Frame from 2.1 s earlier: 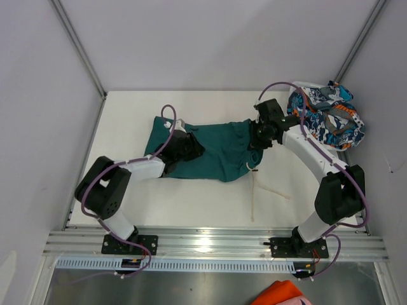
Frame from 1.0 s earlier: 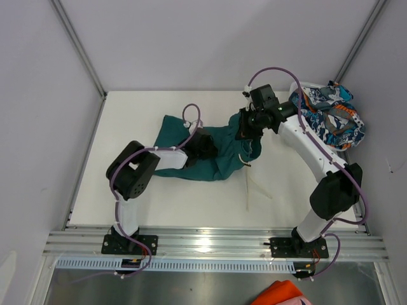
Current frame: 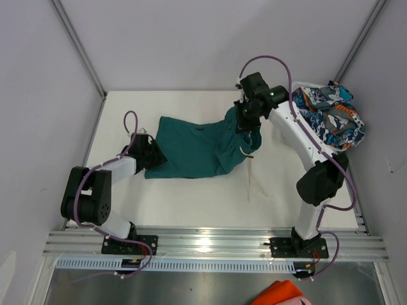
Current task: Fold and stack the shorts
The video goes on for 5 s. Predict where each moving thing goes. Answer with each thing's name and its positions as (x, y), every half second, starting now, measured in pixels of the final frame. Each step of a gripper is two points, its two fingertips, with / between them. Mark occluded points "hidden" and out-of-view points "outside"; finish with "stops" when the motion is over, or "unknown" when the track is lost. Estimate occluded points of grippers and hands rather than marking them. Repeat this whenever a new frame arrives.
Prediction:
teal drawstring shorts: (201, 147) (193, 149) (193, 150) (192, 151) (191, 152) (189, 156) (189, 156) (189, 156) (189, 156) (187, 154) (184, 153)
robot's left gripper: (158, 164)/(166, 160) (163, 167)/(171, 163) (169, 168)/(177, 165) (175, 171)/(182, 168) (173, 173)/(180, 171) (172, 176)/(178, 173) (158, 156)/(166, 152) (157, 163)/(166, 157) (160, 155)/(169, 150) (166, 154)/(169, 151) (168, 151)/(169, 150)
robot's right gripper: (238, 132)/(238, 132) (212, 134)/(212, 134) (200, 139)/(200, 139) (195, 135)/(195, 135) (183, 138)/(186, 138) (172, 135)/(188, 138) (189, 132)/(204, 135) (183, 142)/(197, 141) (185, 140)/(190, 139) (179, 136)/(179, 136) (171, 138)/(171, 138)

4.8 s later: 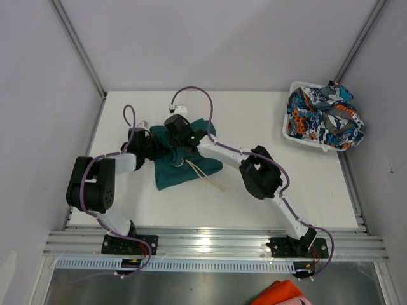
robot's left gripper: (168, 151)/(169, 151) (164, 154)/(171, 149) (163, 156)/(167, 152) (159, 149)/(160, 148) (150, 156)/(157, 148) (150, 159)/(158, 149) (157, 162)/(168, 151) (160, 165)/(171, 154) (163, 162)/(168, 157) (166, 155)/(167, 154) (171, 146)/(172, 146)
robot's right gripper: (173, 139)/(173, 139) (168, 141)/(168, 141) (167, 144)/(167, 144) (168, 144)/(168, 144) (166, 149)/(169, 149) (168, 139)/(172, 139) (178, 148)/(178, 148) (171, 160)/(171, 160) (175, 161)/(175, 161) (199, 146)/(199, 146) (212, 153)/(212, 153)

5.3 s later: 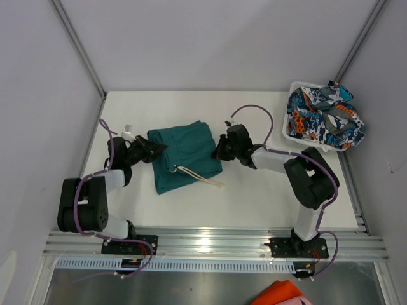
teal drawstring shorts: (184, 156) (187, 159) (185, 159) (180, 159) (177, 157) (178, 154) (179, 151) (178, 152) stops
robot's left gripper: (166, 147)/(167, 146) (169, 163)/(169, 162) (163, 156)/(164, 155) (158, 154)/(159, 154) (162, 146)/(163, 145) (163, 142)/(164, 142) (166, 133)/(167, 132) stops
robot's right gripper: (212, 155)/(212, 155) (214, 157)/(214, 157) (214, 162)/(214, 162) (202, 178)/(202, 178) (209, 162)/(209, 162) (209, 148)/(211, 149) (203, 166)/(214, 165) (202, 175)/(216, 169) (197, 178)/(212, 171) (191, 177)/(206, 169) (186, 176)/(203, 166)

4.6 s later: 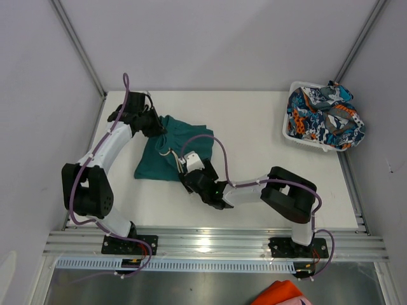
teal drawstring shorts: (176, 151) (176, 151) (176, 151) (175, 150) (171, 152) (168, 155) (165, 158) (164, 160) (164, 162) stops
robot's left gripper: (165, 133)/(166, 132) (165, 132)/(166, 132) (165, 132)/(166, 132) (161, 129)/(162, 129) (156, 134)/(157, 133) (150, 140)/(151, 140) (145, 149)/(145, 148) (138, 159)/(139, 158) (123, 171)/(138, 159) (126, 168)/(140, 156) (129, 166)/(140, 156)
robot's right gripper: (189, 178)/(205, 169) (187, 175)/(204, 166) (190, 172)/(207, 165) (190, 173)/(208, 165) (190, 173)/(208, 165) (190, 171)/(207, 164) (190, 170)/(207, 164) (190, 169)/(207, 163) (190, 170)/(207, 164) (187, 177)/(205, 168) (197, 148)/(212, 148)

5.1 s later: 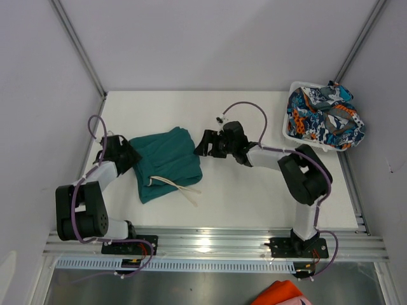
teal drawstring shorts: (165, 163) (167, 161) (176, 164) (189, 163) (196, 163) (196, 163) (196, 163) (195, 165) (194, 161) (188, 149) (175, 134)
robot's left gripper: (131, 165)/(140, 157) (137, 155)/(138, 155) (156, 141)/(156, 141) (186, 134)/(196, 135) (171, 133)/(186, 130) (159, 172)/(174, 165) (162, 179)/(177, 172) (169, 174)/(178, 169) (173, 161)/(173, 161) (166, 148)/(166, 148) (146, 130)/(148, 129)
robot's right gripper: (194, 152)/(207, 154) (187, 157)/(195, 159) (193, 177)/(195, 178) (194, 180)/(210, 179) (212, 153)/(229, 152) (216, 153)/(232, 153) (214, 154)/(227, 154) (214, 163)/(219, 163) (215, 163)/(216, 163) (204, 151)/(218, 153) (208, 133)/(224, 136)

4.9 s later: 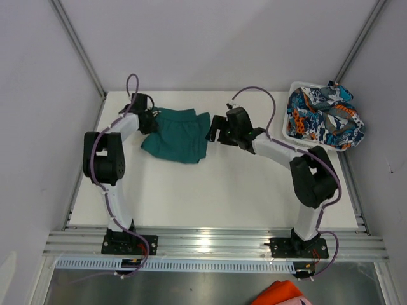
teal drawstring shorts: (177, 135) (160, 127) (160, 127) (160, 127) (149, 119) (142, 115) (139, 112) (139, 112) (138, 112) (138, 111) (133, 111)
robot's left gripper: (155, 131)/(155, 131) (125, 136)/(139, 127) (152, 131)/(163, 121) (167, 141)/(175, 130) (148, 132)/(153, 120) (138, 125)/(142, 113) (129, 121)/(130, 108) (134, 118)/(142, 107) (157, 98)/(170, 92) (168, 110)/(178, 103) (163, 107)/(173, 99)
robot's right gripper: (207, 138)/(222, 140) (210, 136)/(226, 138) (212, 137)/(227, 139) (214, 137)/(229, 140) (215, 136)/(230, 139) stops

